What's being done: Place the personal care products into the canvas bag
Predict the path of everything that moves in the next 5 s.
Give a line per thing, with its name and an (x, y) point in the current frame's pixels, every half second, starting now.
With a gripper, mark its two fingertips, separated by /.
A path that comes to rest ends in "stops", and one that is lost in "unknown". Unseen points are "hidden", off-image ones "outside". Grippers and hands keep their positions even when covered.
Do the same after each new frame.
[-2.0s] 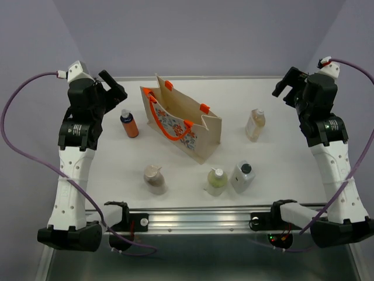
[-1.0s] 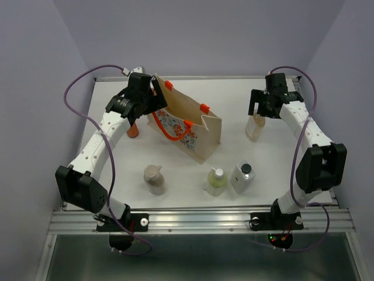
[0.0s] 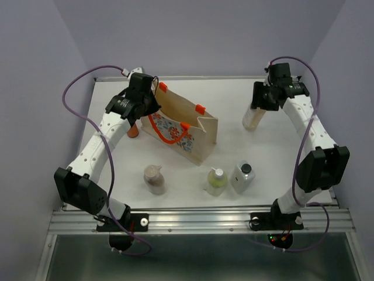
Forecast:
canvas bag with orange handles: (179, 122) (179, 123) (179, 123) (179, 124) (178, 126) (177, 131) (180, 131) (183, 128) (187, 123) (189, 121) (190, 120)
clear amber bottle with white cap: (255, 114) (219, 107) (184, 99) (189, 114) (184, 126) hidden hidden hidden hidden hidden hidden
robot's left gripper: (155, 107)/(156, 107) (155, 109)/(156, 109) (152, 114)/(152, 114) (153, 112)/(154, 112) (153, 113)/(154, 112) (152, 111)/(152, 111) (151, 114)/(152, 114) (148, 112)/(149, 112) (148, 110)/(149, 110) (151, 109)/(151, 109) (152, 107)/(153, 107)
robot's right gripper: (249, 107)/(261, 108) (201, 72)/(213, 71) (174, 84)/(187, 87) (185, 98)/(198, 100) (178, 110)/(191, 111) (177, 122)/(189, 121) (185, 136)/(195, 130) (194, 130)/(203, 123) (200, 127)/(210, 120) (202, 127)/(212, 120) (204, 127)/(217, 119)

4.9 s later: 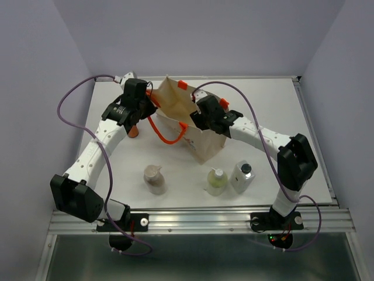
white bottle with black cap: (243, 177) (243, 177) (243, 177) (243, 177) (243, 177) (243, 156) (217, 105) hidden hidden hidden hidden
robot's left gripper: (151, 108)/(152, 108) (158, 103)/(158, 103) (159, 102)/(160, 102) stops
robot's right gripper: (203, 127)/(215, 119) (200, 114)/(217, 105) (198, 101)/(219, 91) (228, 141)/(249, 137) (231, 175)/(251, 170) (242, 167)/(253, 164) (222, 107)/(234, 102) (189, 115)/(198, 110) (197, 133)/(205, 127) (200, 137)/(208, 132) (201, 141)/(209, 136)

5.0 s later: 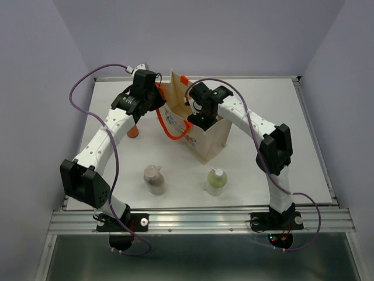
green pump bottle: (217, 181) (217, 181) (217, 181) (217, 181) (217, 181) (217, 181) (217, 181) (217, 181) (215, 178) (209, 161) (196, 128)
robot's right gripper: (201, 141)/(209, 136) (204, 142)/(212, 137) (202, 139)/(214, 131) (201, 107)/(221, 97) (216, 148)/(232, 138) (207, 179)/(223, 167) (209, 187)/(225, 175) (211, 188)/(226, 178) (212, 184)/(227, 173) (203, 174)/(215, 160) (175, 131)/(190, 117)

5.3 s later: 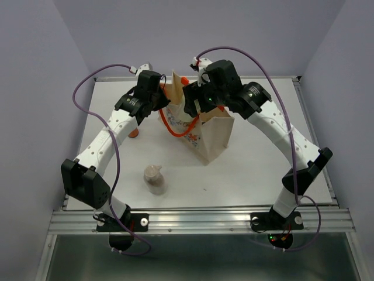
green pump bottle: (189, 108) (192, 97) (191, 97) (189, 107) (193, 113) (197, 117) (198, 118) (201, 119) stops
robot's right gripper: (184, 109)/(200, 100) (187, 89)/(203, 80) (183, 100)/(198, 93) (184, 116)/(197, 108) (188, 115)/(202, 108) (194, 120)/(208, 114) (195, 118)/(209, 113) (196, 119)/(211, 113) (195, 105)/(213, 98) (192, 101)/(206, 84) (164, 163)/(169, 142)

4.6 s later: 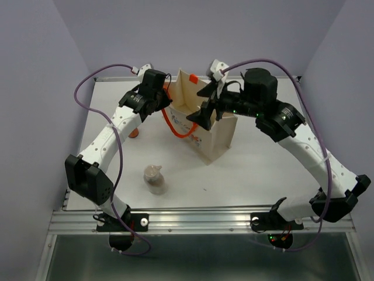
beige pump bottle: (155, 180) (155, 180) (155, 180) (155, 180) (153, 178) (152, 176) (160, 163) (168, 136) (179, 117) (186, 105) hidden
robot's right gripper: (185, 118)/(194, 96) (165, 166)/(169, 145) (162, 183)/(162, 161) (155, 191)/(155, 170) (147, 187)/(150, 168) (145, 186)/(148, 171) (158, 181)/(162, 166) (163, 137)/(174, 120) (187, 88)/(202, 79) (178, 105)/(190, 97) (176, 113)/(187, 106)

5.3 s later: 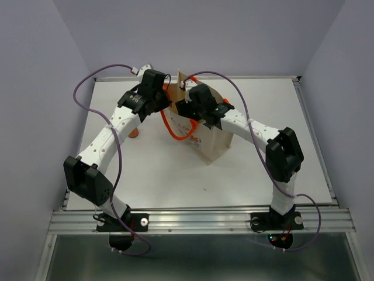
orange bottle with navy top: (129, 124) (129, 124) (129, 124) (129, 124) (129, 124) (129, 124) (129, 124) (129, 124) (129, 124) (130, 115) (130, 95)
robot's left gripper: (165, 103)/(166, 103) (165, 103)/(166, 103) (165, 103)/(166, 103) (166, 103)/(166, 103) (160, 102)/(172, 96) (128, 99)/(148, 88) (117, 114)/(137, 106) (116, 122)/(134, 116) (120, 122)/(132, 118) (121, 120)/(134, 116) (125, 75)/(140, 71)
robot's right gripper: (178, 119)/(190, 113) (180, 124)/(191, 118) (180, 124)/(192, 117) (179, 109)/(196, 100) (183, 96)/(202, 87) (185, 95)/(204, 86) (191, 91)/(211, 82) (195, 98)/(215, 88) (196, 97)/(216, 86) (199, 98)/(220, 88) (206, 100)/(227, 91)

